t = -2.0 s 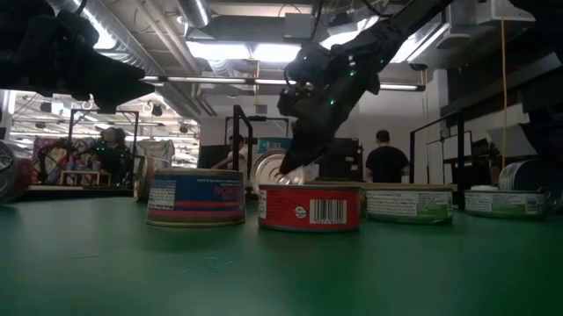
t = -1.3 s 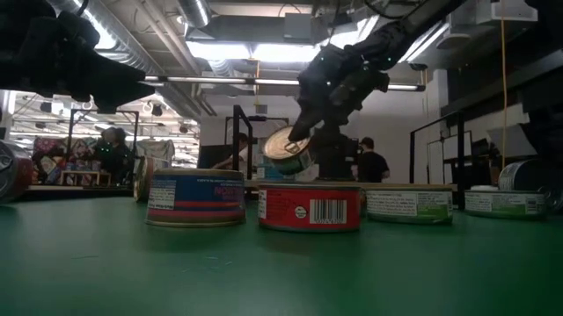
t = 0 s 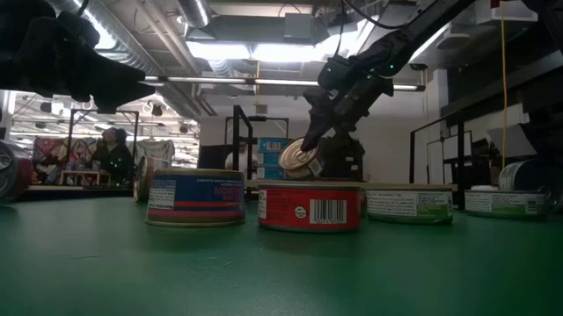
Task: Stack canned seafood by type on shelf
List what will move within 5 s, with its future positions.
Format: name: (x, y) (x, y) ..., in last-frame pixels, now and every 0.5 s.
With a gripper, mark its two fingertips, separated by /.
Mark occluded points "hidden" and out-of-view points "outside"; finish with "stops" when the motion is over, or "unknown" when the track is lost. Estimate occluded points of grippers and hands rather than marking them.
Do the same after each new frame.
blue salmon can with pull tab: (302, 160) (302, 160) (302, 159) (303, 159) (307, 166) stops
robot's left gripper: (155, 89)/(144, 76) (155, 89)/(144, 76) (155, 89)/(144, 76) (155, 89)/(144, 76) (155, 89)/(144, 76) (155, 89)/(144, 75) (156, 78)/(147, 57) (146, 71)/(135, 52) (89, 119)/(74, 102) (5, 135)/outside (29, 144)/(4, 140)
robot's right gripper: (305, 148)/(316, 161) (306, 150)/(317, 162) (305, 150)/(321, 166) (305, 150)/(322, 167) (316, 155)/(334, 171) (314, 147)/(332, 168) (316, 147)/(332, 167) (323, 138)/(338, 157) (324, 129)/(338, 149) stops

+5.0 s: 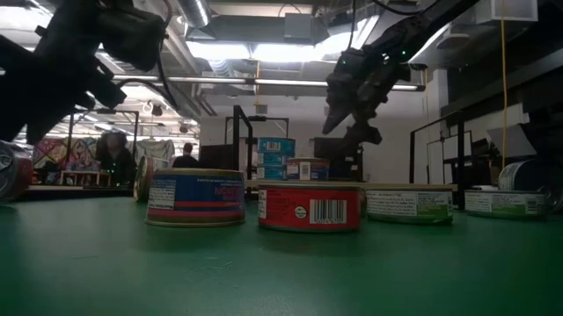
robot's left gripper: (29, 144)/(4, 140) (22, 149)/outside (28, 158)/outside (26, 161)/outside (12, 160)/(3, 158) outside outside outside outside outside outside
robot's right gripper: (327, 130)/(339, 149) (335, 134)/(347, 153) (335, 134)/(347, 153) (342, 115)/(351, 135) (354, 93)/(358, 114) (363, 87)/(363, 109) (375, 73)/(366, 98) (383, 72)/(368, 91) (386, 62)/(367, 83) (381, 60)/(364, 81) (381, 60)/(363, 81)

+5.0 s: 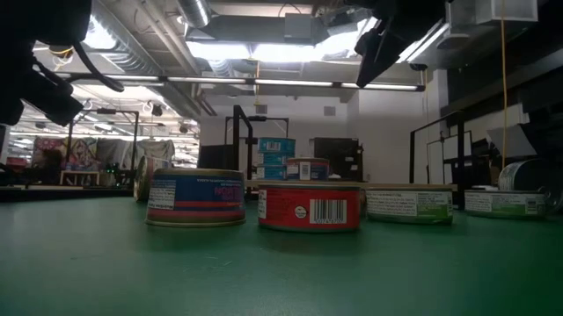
red seafood can: hidden hidden (86, 187) (166, 177) (221, 164) (242, 149) (264, 133) (287, 132) (310, 132) (339, 128) (354, 146)
blue and pink salmon can: (196, 197) (196, 197) (201, 198) (220, 199) (225, 199) stops
red can with barcode: (310, 207) (310, 207) (312, 207) (322, 208) (329, 208) stops
robot's left gripper: outside outside (106, 168)/(106, 168) (180, 144)/(180, 144) (235, 122)/(235, 122) (257, 104)/(257, 104) (263, 95)/(263, 95) (263, 95)/(263, 95) (265, 104)/(266, 89) (266, 113)/(268, 96) (267, 113)/(268, 97)
robot's right gripper: (381, 60)/(363, 81) (372, 84)/(354, 102) (327, 79)/(312, 92) (309, 106)/(291, 106) (287, 124)/(269, 110) (280, 115)/(263, 99) (282, 117)/(264, 101) (282, 119)/(270, 110) (299, 129)/(287, 121) (351, 116)/(342, 107) (366, 134)/(361, 125)

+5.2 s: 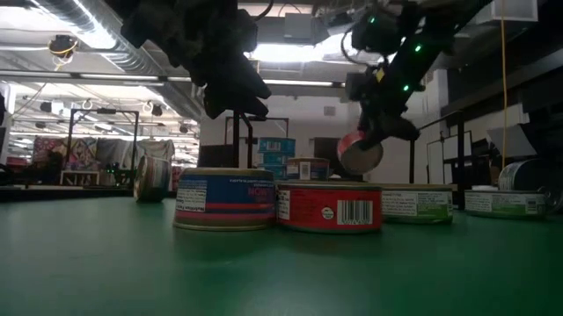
red seafood can: (360, 153) (346, 163) (343, 166) (345, 169) (344, 175) stops
red seafood can: (190, 183) (190, 183) (190, 183) (190, 183) (190, 183) (190, 183) (190, 183) (190, 183) (213, 183) (236, 183) (259, 183)
robot's left gripper: (267, 113)/(268, 97) (267, 114)/(268, 99) (267, 114)/(268, 99) (267, 114)/(268, 99) (267, 113)/(268, 98) (240, 126)/(231, 122) (224, 178)/(214, 185) (231, 191)/(225, 199) (231, 193)/(231, 193) (249, 177)/(249, 177) (269, 158)/(269, 158)
robot's right gripper: (364, 146)/(360, 137) (350, 161)/(348, 152) (352, 167)/(349, 156) (354, 168)/(350, 152) (356, 167)/(352, 151) (376, 178)/(374, 167) (370, 178)/(364, 171) (369, 175)/(361, 163) (360, 161)/(343, 154) (317, 139)/(300, 128) (300, 165)/(287, 145)

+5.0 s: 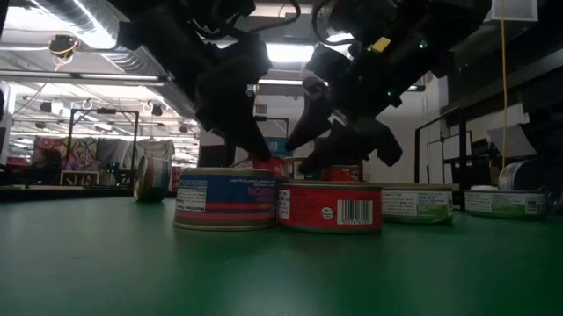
red seafood can: (259, 183) (281, 168) (290, 160) (308, 141) (338, 109) (351, 123) (339, 138) (338, 150) (336, 151) stops
robot's left gripper: (269, 158)/(269, 158) (293, 139)/(293, 139) (299, 133)/(299, 133) (296, 117)/(301, 111) (286, 86)/(290, 78) (279, 94)/(282, 88) stops
robot's right gripper: (300, 165)/(287, 145) (299, 163)/(288, 142) (302, 164)/(294, 147) (310, 149)/(304, 138) (351, 107)/(345, 96) (359, 123)/(357, 115) (347, 139)/(346, 132) (345, 152)/(343, 144) (347, 153)/(345, 144) (349, 158)/(344, 143) (353, 160)/(346, 144)

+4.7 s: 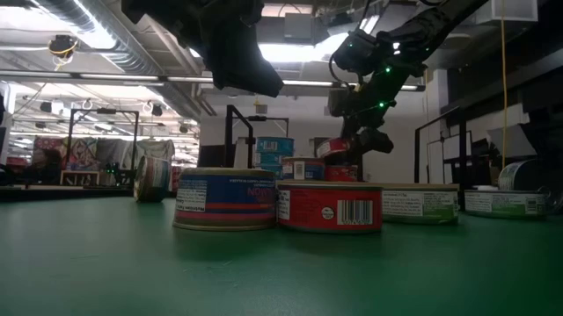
robot's left gripper: (279, 94)/(282, 88) (279, 94)/(282, 88) (279, 94)/(282, 88) (252, 94)/(261, 83) (227, 109)/(237, 102) (207, 127)/(217, 123) (190, 136)/(210, 130) (150, 147)/(179, 143) (145, 149)/(177, 144) (144, 154)/(177, 148) (143, 168)/(176, 165)
robot's right gripper: (350, 158)/(344, 143) (358, 164)/(349, 149) (351, 154)/(343, 139) (364, 151)/(358, 139) (367, 152)/(362, 140) (367, 152)/(361, 140) (367, 152)/(361, 140) (365, 153)/(359, 142) (363, 153)/(358, 143) stops

